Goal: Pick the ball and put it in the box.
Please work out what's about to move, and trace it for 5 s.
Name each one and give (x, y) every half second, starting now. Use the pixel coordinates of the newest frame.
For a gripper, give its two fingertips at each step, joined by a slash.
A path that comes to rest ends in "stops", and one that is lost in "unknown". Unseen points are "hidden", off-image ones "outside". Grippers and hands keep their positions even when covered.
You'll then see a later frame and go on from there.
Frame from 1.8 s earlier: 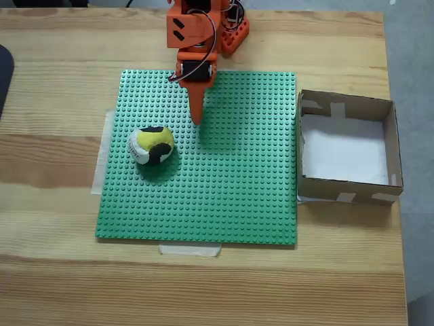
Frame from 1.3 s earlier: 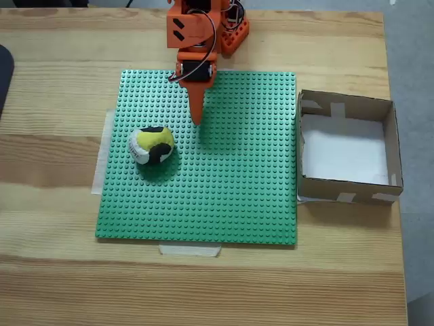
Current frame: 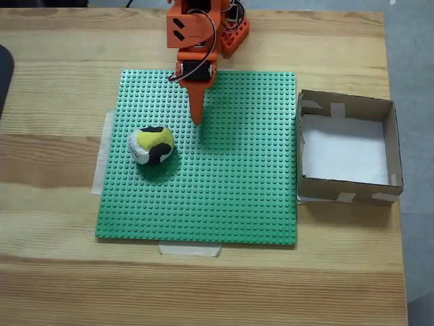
orange gripper: (197, 124)/(197, 123) (197, 124)/(197, 123) (197, 124)/(197, 123) (197, 124)/(197, 123) (197, 124)/(197, 123) (196, 124)/(197, 122) (193, 121)/(193, 120) (182, 117)/(183, 116) (163, 114)/(165, 113) (147, 114)/(151, 111) (141, 130)/(154, 112)

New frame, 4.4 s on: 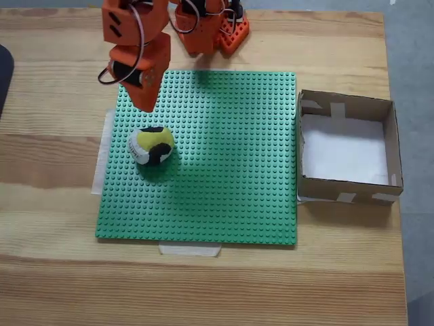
orange gripper: (148, 111)/(151, 111) (142, 127)/(153, 111) (136, 142)/(156, 112) (134, 155)/(158, 117) (138, 162)/(159, 129) (139, 164)/(160, 131) (135, 161)/(159, 127) (132, 158)/(158, 123) (138, 160)/(162, 125) (142, 162)/(161, 132) (146, 159)/(159, 136)

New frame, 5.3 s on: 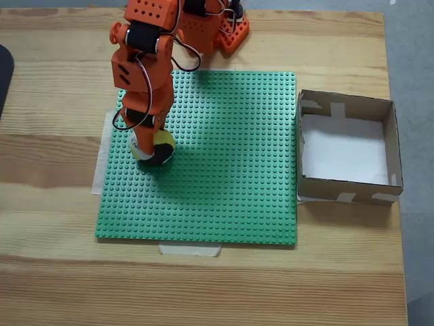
yellow, black and white ball: (153, 147) (154, 141) (162, 138) (183, 136) (201, 137) (235, 137) (275, 137) (307, 131) (336, 121) (351, 114) (352, 126)
orange gripper: (149, 154)/(158, 136) (151, 146)/(159, 131) (161, 144)/(167, 128) (182, 141)/(185, 126) (201, 142)/(201, 127) (237, 143)/(233, 128) (278, 142)/(271, 127) (311, 136)/(300, 122) (342, 124)/(328, 113) (358, 117)/(342, 107) (363, 129)/(344, 111)

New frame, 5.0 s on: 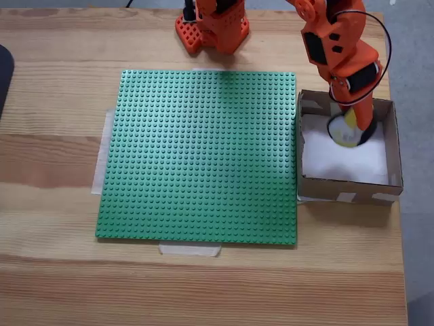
yellow, black and white ball: (352, 126) (353, 150) stops
orange gripper: (363, 129)/(344, 111) (353, 125)/(335, 111) (314, 119)/(303, 109) (245, 129)/(242, 115) (191, 139)/(193, 124) (176, 133)/(181, 120) (189, 126)/(192, 116) (193, 124)/(195, 115) (195, 126)/(197, 117) (196, 128)/(198, 119) (197, 129)/(198, 121)

